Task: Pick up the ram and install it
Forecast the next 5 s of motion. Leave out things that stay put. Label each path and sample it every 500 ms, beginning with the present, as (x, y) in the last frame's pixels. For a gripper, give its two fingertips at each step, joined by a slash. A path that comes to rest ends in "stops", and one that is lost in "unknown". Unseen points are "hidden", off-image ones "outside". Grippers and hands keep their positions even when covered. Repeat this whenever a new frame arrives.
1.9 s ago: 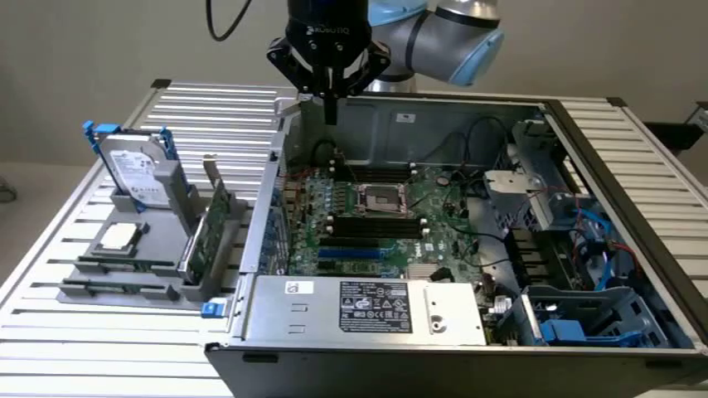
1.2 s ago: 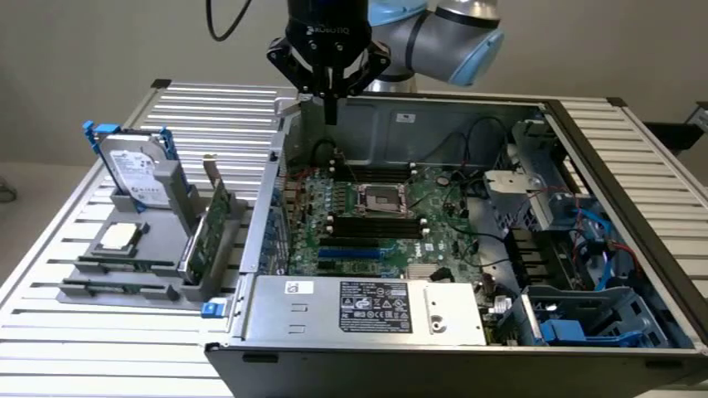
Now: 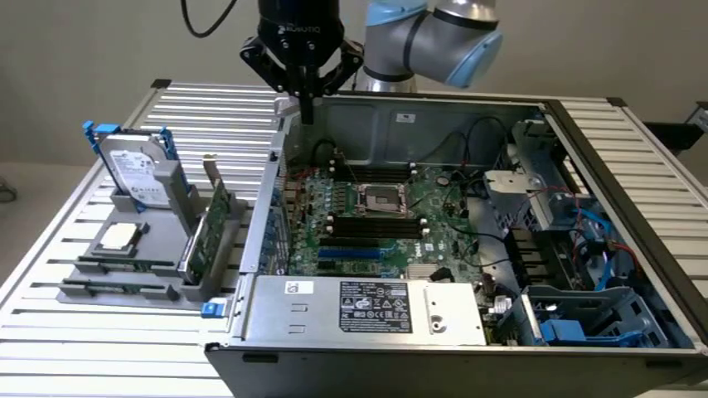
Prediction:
gripper: (305, 120)/(304, 120) (286, 120)/(285, 120) (266, 119)/(266, 119) (247, 120)/(247, 120) (228, 121)/(228, 121) (210, 124)/(210, 124) (200, 129)/(199, 129) (189, 137)/(189, 137) (176, 144)/(175, 144) (160, 151)/(159, 151) (143, 158)/(143, 158)

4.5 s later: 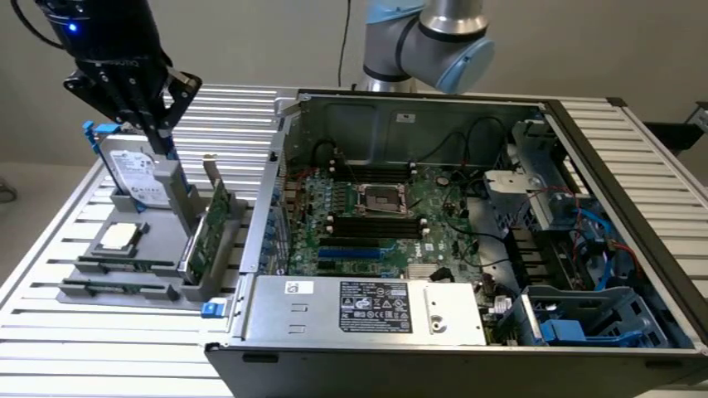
gripper: (160, 151)/(159, 151) (143, 158)/(143, 158) (126, 165)/(126, 165) (109, 172)/(109, 172) (92, 180)/(91, 180) (81, 187)/(81, 187) stops

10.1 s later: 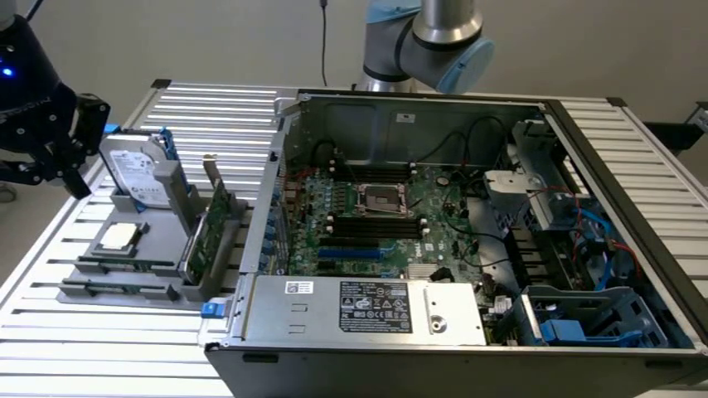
gripper: (75, 195)/(74, 195) (75, 196)/(74, 196) (74, 197)/(74, 197) (74, 197)/(74, 198) (74, 198)/(73, 199) (73, 199)/(72, 199) (78, 195)/(68, 206) (81, 204)/(64, 222) (82, 213)/(65, 232) (86, 218)/(70, 237) (89, 224)/(75, 243)

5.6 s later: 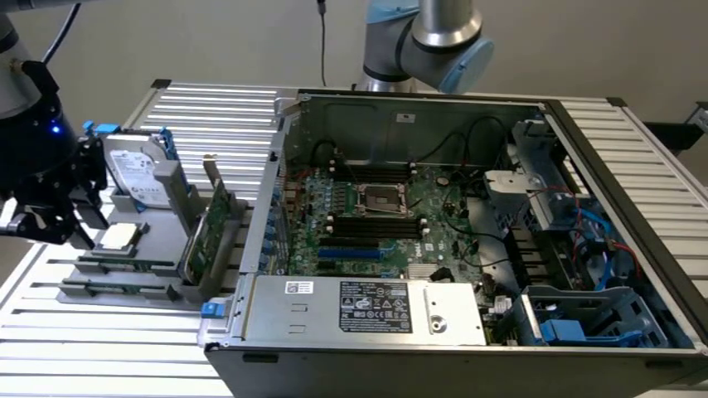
gripper: (93, 230)/(80, 249) (96, 235)/(84, 254) (100, 239)/(87, 258) (103, 244)/(91, 263) (106, 249)/(95, 267) (109, 253)/(98, 272) (112, 258)/(101, 276) (112, 263)/(101, 282) (110, 269)/(100, 288) (111, 275)/(100, 294) (114, 280)/(104, 298)

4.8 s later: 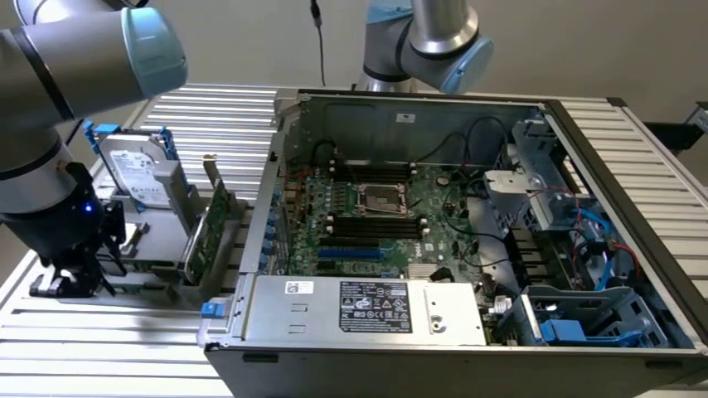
gripper: (113, 278)/(102, 297) (117, 281)/(107, 300) (121, 282)/(111, 300) (122, 282)/(112, 301) (123, 283)/(113, 302) (121, 286)/(115, 299) (120, 289)/(116, 296) (119, 291)/(118, 294) (119, 291)/(118, 294) (119, 291)/(117, 294) (113, 285)/(112, 287)

